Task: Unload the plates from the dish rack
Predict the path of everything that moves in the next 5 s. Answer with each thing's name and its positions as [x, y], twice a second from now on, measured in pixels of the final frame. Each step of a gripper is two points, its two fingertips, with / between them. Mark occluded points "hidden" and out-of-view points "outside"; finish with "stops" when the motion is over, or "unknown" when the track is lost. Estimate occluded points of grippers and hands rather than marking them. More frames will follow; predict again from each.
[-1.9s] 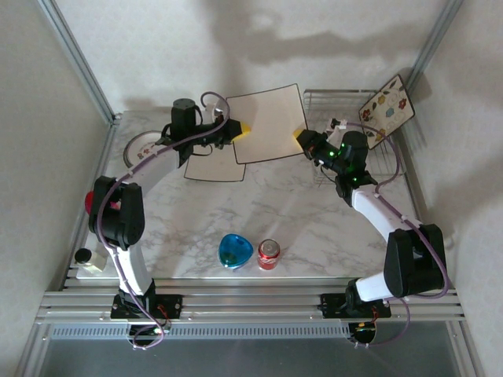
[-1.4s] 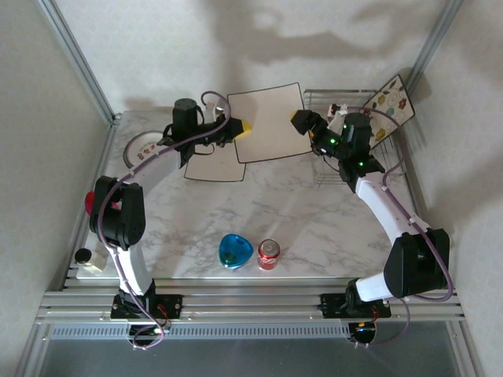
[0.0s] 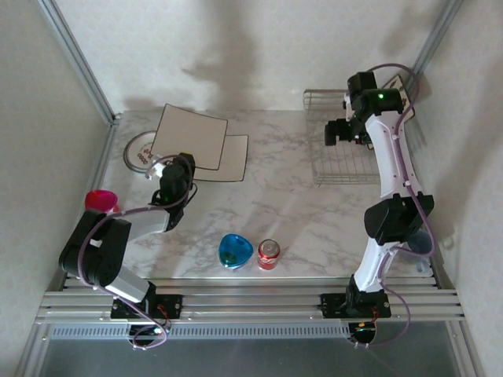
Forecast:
white square plate with black rim: [190, 137] [201, 143] [212, 148] [215, 151] [216, 153] stops
robot's left gripper: [187, 155]/[187, 154] [204, 165]/[204, 164] [212, 165]/[212, 164] [214, 167]/[214, 166] [217, 168]/[217, 167] [216, 170]/[216, 169] [216, 168]/[216, 163] [214, 172]/[215, 160] [214, 174]/[219, 159] [213, 178]/[220, 161] [217, 176]/[226, 156]
robot's right gripper: [334, 142]/[365, 142] [335, 151]/[366, 149] [332, 152]/[363, 150] [331, 151]/[362, 150] [331, 151]/[361, 149] [331, 152]/[361, 150] [331, 151]/[361, 150] [330, 150]/[360, 149] [330, 151]/[360, 151] [328, 149]/[358, 149] [329, 147]/[359, 147]

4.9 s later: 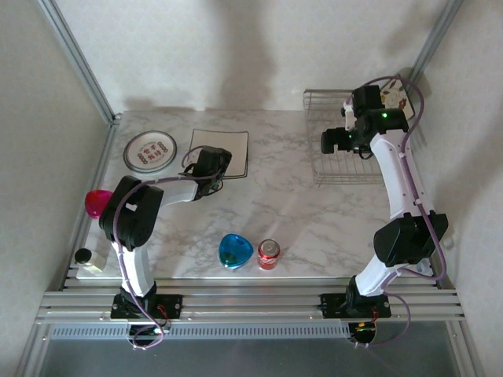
robot's left gripper: [217, 176]/[225, 156] [217, 177]/[228, 155] [220, 173]/[231, 151] [191, 128]/[214, 112] [158, 111]/[188, 112] [158, 115]/[186, 118] [162, 121]/[189, 123] stops
robot's right gripper: [329, 147]/[359, 147] [328, 146]/[358, 147] [326, 144]/[356, 146] [347, 129]/[378, 132] [387, 113]/[416, 121] [395, 116]/[424, 125] [394, 110]/[421, 118] [393, 101]/[415, 108] [396, 103]/[409, 107] [397, 101]/[399, 102] [394, 101]/[396, 101]

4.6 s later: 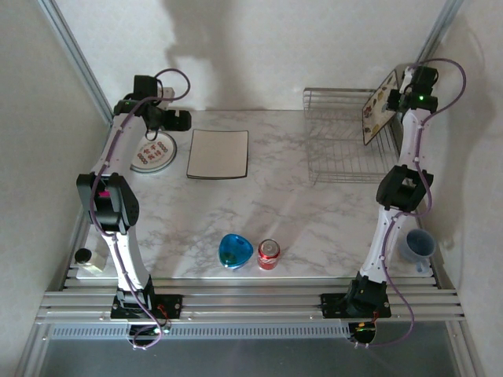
floral square plate: [380, 108] [380, 111] [380, 115] [382, 115] [381, 104] [344, 114] [295, 124] [288, 130] [283, 126] [267, 131] [261, 133]
robot's left gripper: [160, 122]/[186, 123] [160, 122]/[187, 122] [155, 121]/[183, 121] [155, 123]/[182, 122] [157, 129]/[185, 128] [159, 134]/[187, 134] [161, 137]/[190, 137] [174, 137]/[201, 137] [223, 141]/[233, 134] [236, 137]/[241, 130] [239, 135]/[240, 134]
robot's right gripper: [396, 101]/[398, 101] [393, 101]/[395, 101] [390, 107]/[392, 107] [396, 104]/[398, 104] [405, 90]/[407, 91] [363, 107]/[365, 107] [324, 128]/[325, 129] [317, 138]/[317, 139] [313, 133]/[314, 134] [297, 137]/[298, 138] [291, 139]/[292, 140]

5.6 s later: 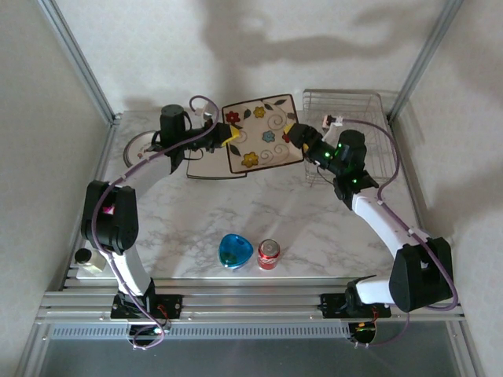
floral square plate: [263, 134] [243, 134] [223, 134] [204, 134] [206, 138] [208, 143] [212, 149] [215, 150] [216, 152] stops
robot's left gripper: [239, 134]/[239, 134] [224, 123]/[224, 122] [198, 135]/[198, 134] [192, 148]/[193, 147] [197, 152]/[197, 152] [204, 161]/[204, 160] [206, 167]/[206, 166] [211, 165]/[211, 164] stops
robot's right gripper: [286, 128]/[294, 138] [300, 124]/[323, 136] [336, 129]/[370, 129] [340, 148]/[373, 146] [339, 150]/[372, 148] [338, 152]/[371, 149] [337, 154]/[369, 151] stops

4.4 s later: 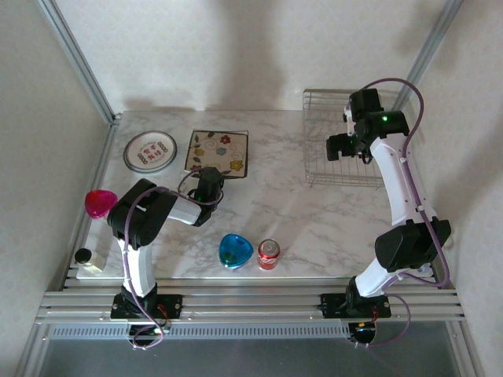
robot's left gripper: [211, 169]/[211, 168] [212, 170]/[212, 169] [214, 166]/[214, 165] [214, 167]/[214, 166] [212, 167]/[212, 166] [210, 169]/[210, 166] [212, 169]/[213, 160] [212, 174]/[214, 162] [211, 179]/[216, 160] [207, 178]/[216, 154] [165, 153]/[192, 141]
robot's right gripper: [336, 154]/[368, 151] [336, 156]/[367, 153] [336, 155]/[367, 152] [335, 155]/[367, 152] [335, 155]/[366, 152] [335, 155]/[366, 152] [335, 155]/[366, 152] [334, 155]/[365, 153] [333, 155]/[365, 152] [332, 153]/[363, 151] [336, 176]/[367, 176]

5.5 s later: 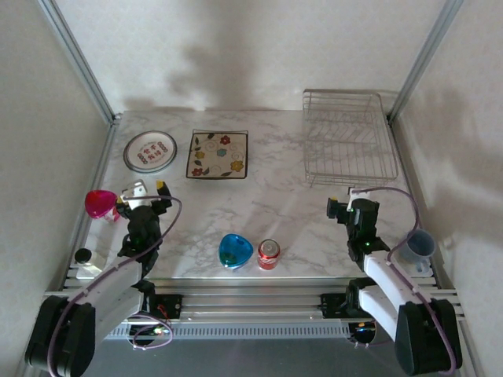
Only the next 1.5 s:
robot's right gripper: [336, 199]/[364, 201] [329, 187]/[357, 189] [329, 182]/[355, 184] [328, 180]/[354, 182]

